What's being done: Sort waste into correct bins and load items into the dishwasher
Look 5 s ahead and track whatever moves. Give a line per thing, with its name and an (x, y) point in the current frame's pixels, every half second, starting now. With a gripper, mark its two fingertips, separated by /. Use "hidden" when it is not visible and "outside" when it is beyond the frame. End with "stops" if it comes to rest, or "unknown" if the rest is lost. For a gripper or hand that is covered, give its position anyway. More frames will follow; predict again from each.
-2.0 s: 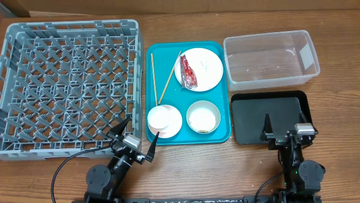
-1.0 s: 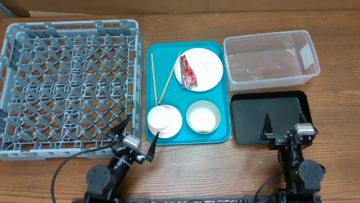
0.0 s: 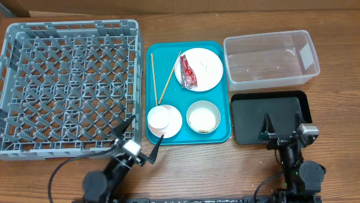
white cup: (159, 117) (159, 117) (159, 117) (159, 117) (159, 118) (160, 119) (178, 104) (197, 87) (190, 85) (181, 79) (178, 75)
robot's left gripper: (135, 116)/(162, 134) (123, 112)/(154, 136) (125, 90)/(156, 102) (136, 112)/(163, 113) (90, 117)/(125, 107) (86, 122)/(120, 108) (92, 118)/(126, 107) (154, 96)/(173, 95) (174, 87)/(176, 85) (181, 89)/(181, 88) (181, 88)/(180, 88)
robot's right gripper: (266, 113)/(295, 112) (258, 121)/(280, 108) (261, 101)/(286, 97) (231, 91)/(249, 96) (162, 118)/(182, 115) (172, 118)/(180, 117) (183, 107)/(183, 107) (210, 85)/(211, 85) (203, 77)/(203, 77) (188, 71)/(188, 71) (192, 69)/(192, 69)

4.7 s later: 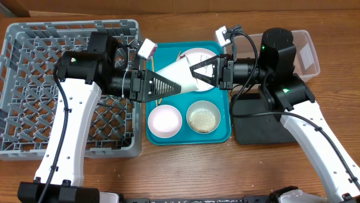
white cup: (177, 77) (179, 73) (177, 74) (178, 75) (179, 76) (179, 76) (179, 76) (169, 69) (138, 89) (94, 122) (102, 134)
robot's left gripper: (181, 89)/(180, 88) (179, 86)/(178, 86) (176, 84)/(174, 84) (176, 83)/(174, 83) (176, 83)/(175, 83) (176, 82)/(175, 83) (175, 81)/(174, 82) (164, 79)/(165, 79) (127, 101)/(139, 97) (85, 136)/(103, 126) (92, 146)/(110, 136)
robot's right gripper: (189, 70)/(189, 70) (193, 72)/(193, 72) (193, 71)/(193, 71) (193, 75)/(193, 75) (193, 75)/(193, 75) (193, 76)/(193, 76) (192, 78)/(194, 76) (192, 79)/(196, 79) (193, 90)/(206, 96) (195, 100)/(216, 104) (196, 101)/(218, 105)

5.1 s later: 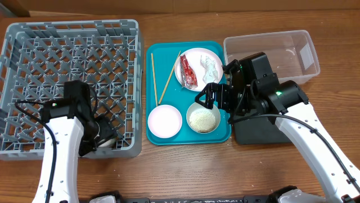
red wrapper: (188, 72) (188, 72) (188, 72) (188, 72) (188, 72) (229, 58) (248, 64) (247, 70) stops
crumpled white napkin: (209, 70) (209, 70) (209, 70) (209, 70) hidden (209, 70) (209, 70) hidden hidden (235, 37) (252, 73)
robot's left gripper: (92, 150)/(113, 137) (85, 119)/(114, 105) (93, 90)/(129, 92) (86, 117)/(126, 124) stops
robot's right gripper: (196, 101)/(218, 105) (202, 98)/(226, 102) (196, 102)/(220, 98) (178, 75)/(198, 72) (194, 81)/(194, 81) (245, 54)/(245, 54) (226, 56)/(243, 58) (196, 67)/(213, 64) (209, 78)/(210, 78) (236, 51)/(237, 51) (232, 68)/(246, 69)

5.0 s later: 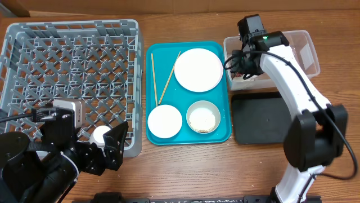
light grey bowl: (203, 117) (203, 117) (201, 118) (199, 120) (199, 120) (210, 111) (210, 111) (211, 111) (225, 110) (251, 111) (258, 113)
white rice: (202, 120) (202, 120) (201, 121) (199, 123) (199, 123) (209, 114) (210, 114) (211, 114) (224, 113) (252, 116) (264, 122)
robot's right gripper: (233, 68)/(247, 69) (198, 106)/(212, 103) (192, 121)/(197, 118) (187, 130)/(192, 127) (201, 120)/(208, 116) (210, 114)/(219, 111) (190, 111)/(198, 107) (196, 116)/(197, 116) (196, 111)/(197, 111) (243, 105)/(243, 105) (251, 109)/(251, 109)

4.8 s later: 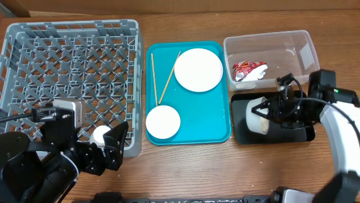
light grey bowl: (258, 115) (259, 108) (261, 101) (262, 98) (236, 106) (214, 111) (206, 110) stops
robot's right gripper: (252, 111)/(253, 111) (260, 100)/(260, 100) (263, 99)/(263, 99) (266, 94)/(266, 94) (250, 103)/(250, 103) (196, 119)/(196, 119) (193, 120)/(203, 116) (187, 95)/(205, 90) (197, 93)/(225, 88) (192, 91)/(219, 86) (196, 93)/(216, 89)

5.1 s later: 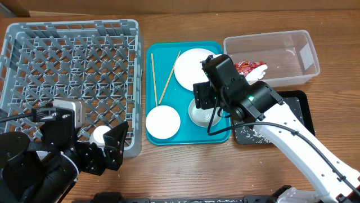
robot's left gripper: (87, 117)/(126, 124) (87, 118)/(126, 124) (87, 118)/(126, 124) (87, 118)/(126, 124) (87, 118)/(126, 124) (87, 118)/(126, 124) (87, 118)/(126, 124) (90, 115)/(128, 121) (120, 94)/(151, 92) (155, 86)/(173, 85) (161, 84)/(171, 86)
robot's right gripper: (196, 93)/(216, 89) (189, 92)/(218, 86) (198, 91)/(228, 86) (254, 65)/(292, 63) (278, 103)/(311, 107) (273, 111)/(304, 115) stops

